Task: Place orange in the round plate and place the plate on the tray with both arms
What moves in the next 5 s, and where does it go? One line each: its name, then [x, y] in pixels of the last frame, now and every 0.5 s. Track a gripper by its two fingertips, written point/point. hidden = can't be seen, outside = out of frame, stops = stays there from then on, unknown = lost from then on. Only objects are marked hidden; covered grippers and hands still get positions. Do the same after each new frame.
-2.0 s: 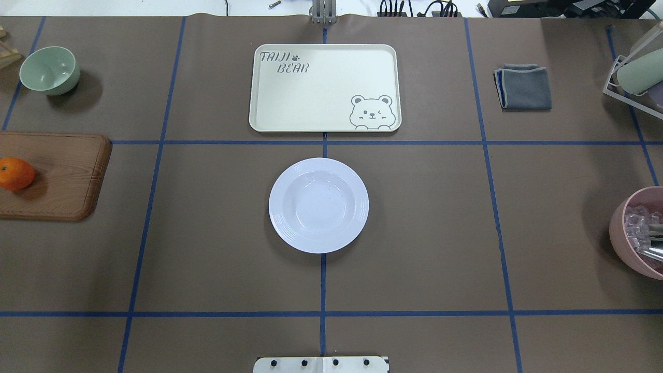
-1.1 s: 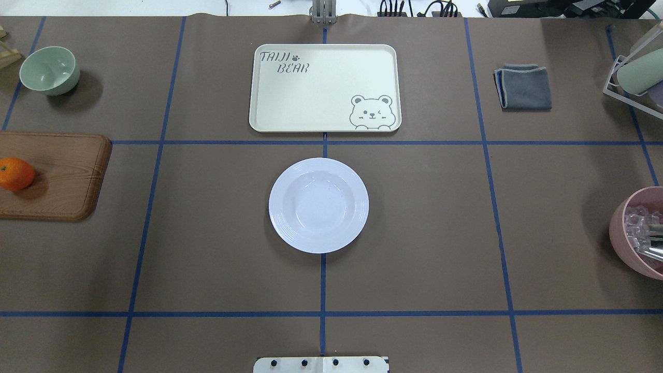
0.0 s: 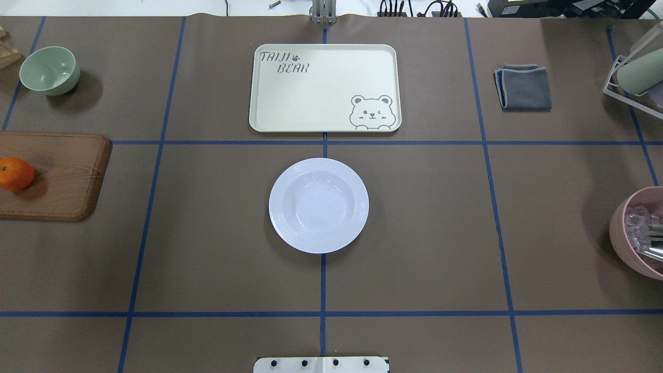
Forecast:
orange: [15, 174] [15, 174] [15, 174] [15, 174] [15, 174] [35, 158] [107, 139] [241, 166] [308, 191] [315, 202] [320, 210]
robot's left gripper: outside outside outside/[12, 156] outside/[26, 167] outside/[33, 177] [14, 166]/[42, 168] [96, 132]/[129, 129] [235, 177]/[268, 168] [293, 197]/[323, 187] [301, 212]/[329, 203] [304, 212]/[337, 202]
robot's right gripper: outside outside outside outside outside outside [631, 114]/outside [553, 117]/[586, 124] [504, 112]/[537, 121] [469, 118]/[502, 129] [455, 123]/[487, 134]

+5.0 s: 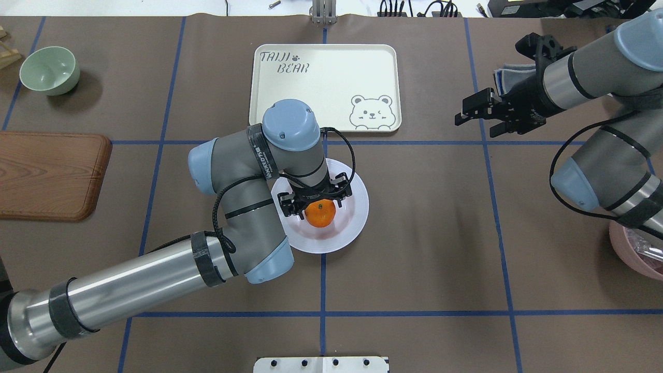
orange: [320, 210] [320, 210] [320, 210] [320, 210] [320, 210] [320, 210] [319, 210] [304, 206] [287, 195] [279, 157] [296, 99]
round white plate: [318, 205] [318, 205] [318, 205] [318, 205] [318, 205] [318, 205] [317, 205] [303, 201] [293, 195] [292, 163] [308, 107]
robot's left gripper: [304, 212]/[337, 202] [271, 152]/[309, 136] [206, 111]/[245, 96] [168, 99]/[208, 86] [149, 97]/[190, 87] [147, 97]/[188, 87] [147, 98]/[188, 89] [147, 98]/[188, 89] [137, 96]/[180, 87] [86, 88]/[132, 86] [25, 92]/[74, 97]
robot's right gripper: [455, 123]/[487, 134] [408, 149]/[440, 160] [382, 167]/[409, 182] [364, 179]/[387, 196] [346, 194]/[369, 210] [339, 196]/[362, 212] [333, 197]/[357, 213] [329, 196]/[346, 209] [326, 191]/[327, 192] [325, 160]/[326, 162] [347, 102]/[347, 104]

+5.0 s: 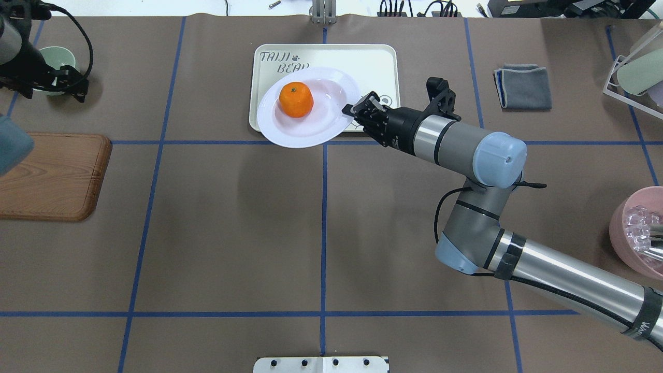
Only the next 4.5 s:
orange: [296, 99] [306, 86] [315, 73] [319, 72] stops
round white plate: [308, 107] [316, 92] [324, 78] [328, 79] stops
robot's left gripper: [25, 92]/[74, 97] [12, 90]/[62, 95] [10, 88]/[60, 93] [8, 86]/[58, 92] [2, 84]/[53, 89] outside/[34, 86] outside outside outside outside
robot's right gripper: [347, 102]/[347, 104] [350, 81]/[351, 82] [351, 84]/[351, 85] [365, 81]/[372, 94] [436, 82]/[466, 97] [581, 98]/[621, 99] outside outside outside outside

